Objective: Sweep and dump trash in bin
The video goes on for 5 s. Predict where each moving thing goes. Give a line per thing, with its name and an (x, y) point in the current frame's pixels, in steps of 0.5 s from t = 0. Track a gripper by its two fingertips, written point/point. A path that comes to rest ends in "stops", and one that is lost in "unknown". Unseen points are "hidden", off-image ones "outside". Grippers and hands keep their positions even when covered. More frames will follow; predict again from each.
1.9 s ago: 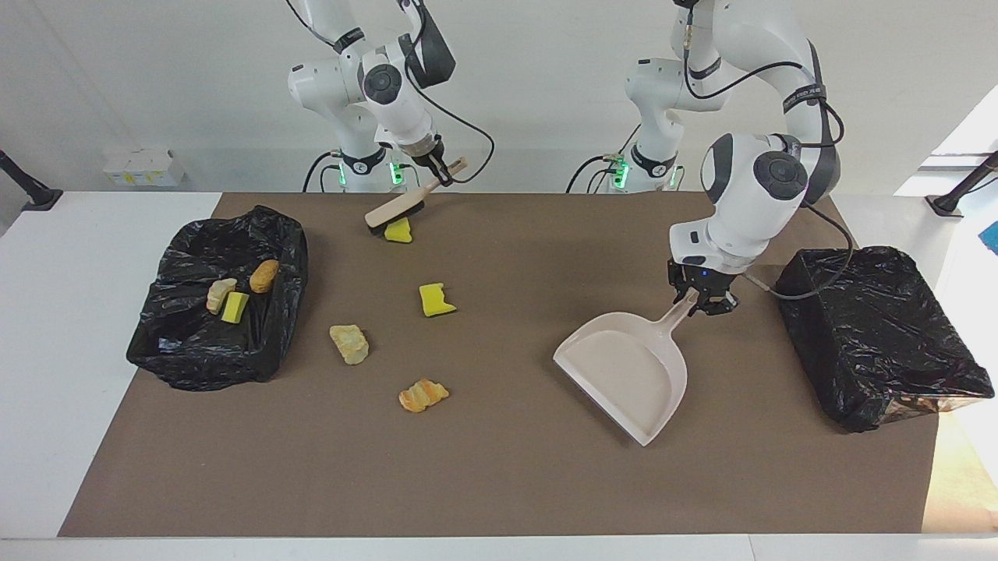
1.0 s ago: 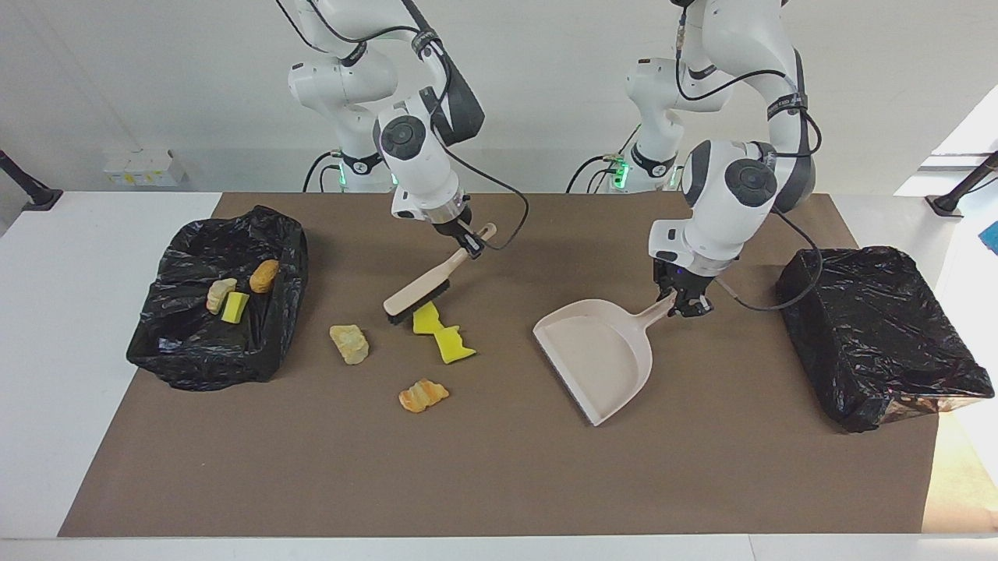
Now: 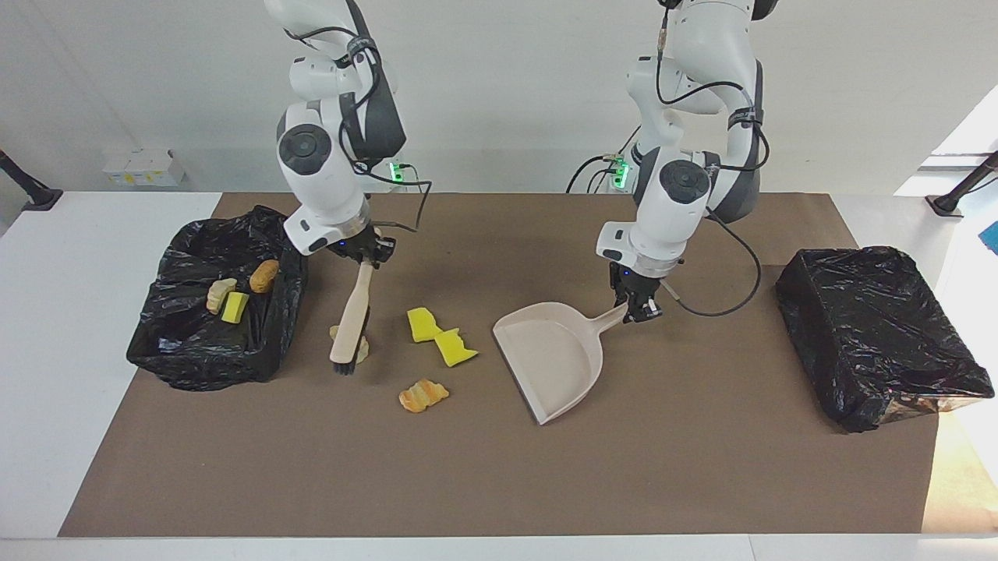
beige hand brush: (354, 312) (321, 309) (353, 312) (418, 309) (458, 296) (449, 307) (416, 349) (385, 383) (421, 368) (467, 344) (474, 320)
beige dustpan: (554, 355) (528, 345) (522, 340) (515, 335) (512, 332) (514, 337) (516, 342) stops
yellow sponge piece: (423, 324) (423, 324) (423, 324) (458, 313) (495, 304) (502, 309) (506, 314) (507, 315) (513, 312) (520, 309) (530, 317)
notched yellow sponge piece: (454, 347) (454, 347) (454, 347) (479, 346) (512, 346) (521, 352) (529, 356) (530, 357) stops
pale bread chunk: (349, 343) (352, 343) (375, 345) (439, 337) (483, 327) (486, 333) (490, 341) (491, 341) (499, 337) (507, 332) (512, 339)
small orange croissant: (423, 396) (423, 396) (423, 396) (423, 396) (423, 396) (423, 396) (423, 396) (424, 396) (453, 368) (486, 336) (498, 330)
robot's left gripper: (619, 310)/(627, 321) (594, 301)/(601, 313) (588, 298)/(594, 309) (577, 293)/(583, 304) (573, 291)/(579, 302) (575, 295)/(581, 306) stops
robot's right gripper: (365, 263)/(377, 265) (323, 263)/(335, 264) (339, 264)/(350, 264) (400, 264)/(412, 263) (449, 249)/(460, 247) (436, 258)/(447, 256) (393, 300)/(406, 297) (352, 339)/(365, 335) (401, 323)/(413, 319) (460, 290)/(471, 290) (485, 267)/(496, 268)

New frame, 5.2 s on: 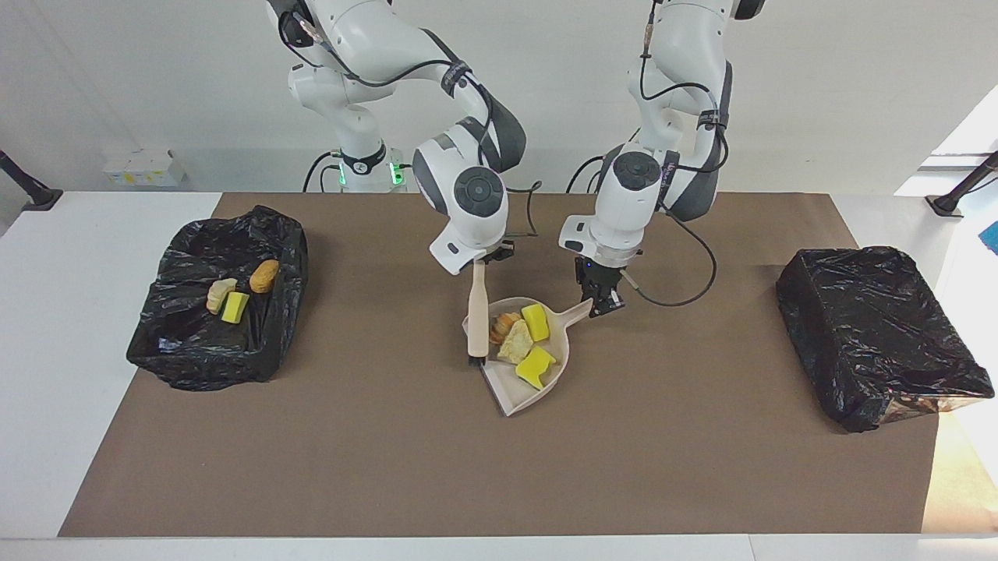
beige hand brush: (477, 310) (474, 258) (525, 227) (546, 218) (539, 221) (532, 223) stops
beige dustpan: (522, 351) (534, 354) (593, 354) (676, 347) (764, 309) (845, 259) (882, 283) (928, 302) (957, 301) (965, 286) (931, 290)
yellow sponge piece: (535, 321) (544, 324) (601, 323) (680, 315) (766, 282) (849, 239) (890, 264) (926, 281) (927, 297) (909, 310) (898, 318)
notched yellow sponge piece: (535, 366) (547, 372) (607, 374) (694, 369) (783, 333) (862, 282) (895, 303) (922, 321) (925, 340) (917, 352) (917, 352)
pale bread chunk: (515, 341) (519, 343) (576, 342) (655, 335) (742, 298) (820, 250) (852, 274) (880, 296) (889, 313) (885, 317) (884, 319)
small orange croissant: (504, 327) (505, 329) (559, 326) (636, 318) (720, 281) (800, 234) (838, 258) (872, 279) (885, 292) stops
robot's left gripper: (585, 305)/(593, 316) (601, 313)/(609, 324) (659, 312)/(668, 324) (751, 304)/(762, 317) (845, 269)/(857, 283) (927, 226)/(939, 238) (974, 251)/(986, 263) outside outside outside outside
robot's right gripper: (474, 261)/(486, 261) (467, 207)/(480, 207) (521, 175)/(533, 174) (543, 179)/(553, 180) (521, 184)/(531, 184) (520, 188)/(530, 188) (524, 191)/(534, 191) (523, 193)/(533, 193) (520, 194)/(543, 195) (476, 179)/(516, 184) (377, 168)/(423, 173)

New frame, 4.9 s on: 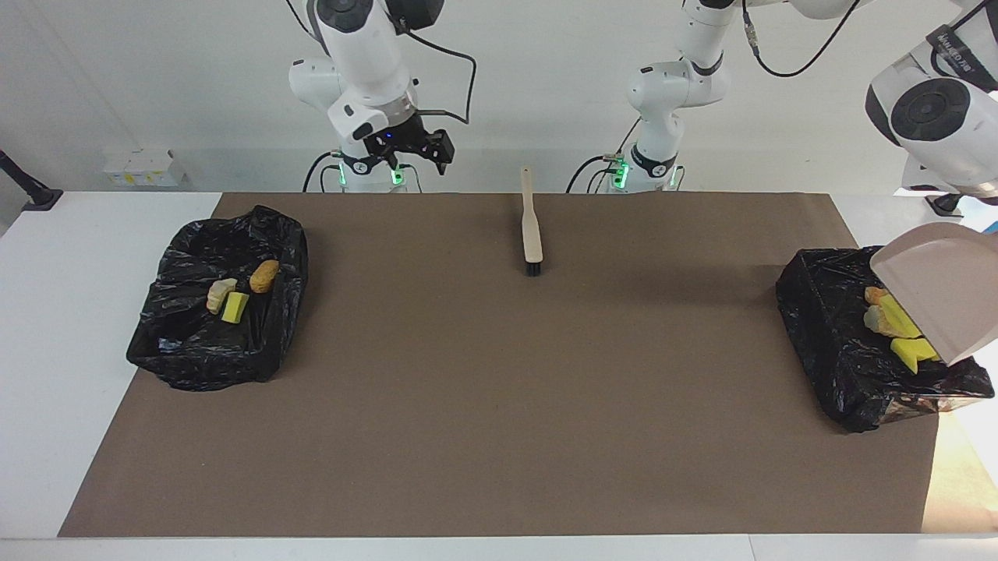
beige dustpan: (945, 287) (859, 308) (762, 331) (690, 361) (603, 387) (530, 365) stops
yellow sponge piece: (898, 318) hidden (861, 346) stops
robot's left gripper: outside (938, 235)/(952, 248) (829, 262)/(843, 274) (732, 284)/(748, 292) (606, 310)/(621, 313) (523, 296)/(537, 297) (533, 298)/(568, 298) (607, 317)/(652, 315) (686, 312)/(735, 313) (752, 257)/(804, 265) (755, 223)/(808, 231)
robot's right gripper: (393, 167)/(437, 172) (343, 170)/(394, 178) (330, 178)/(382, 185) (303, 187)/(357, 192) (286, 188)/(340, 195) (269, 181)/(324, 188) stops

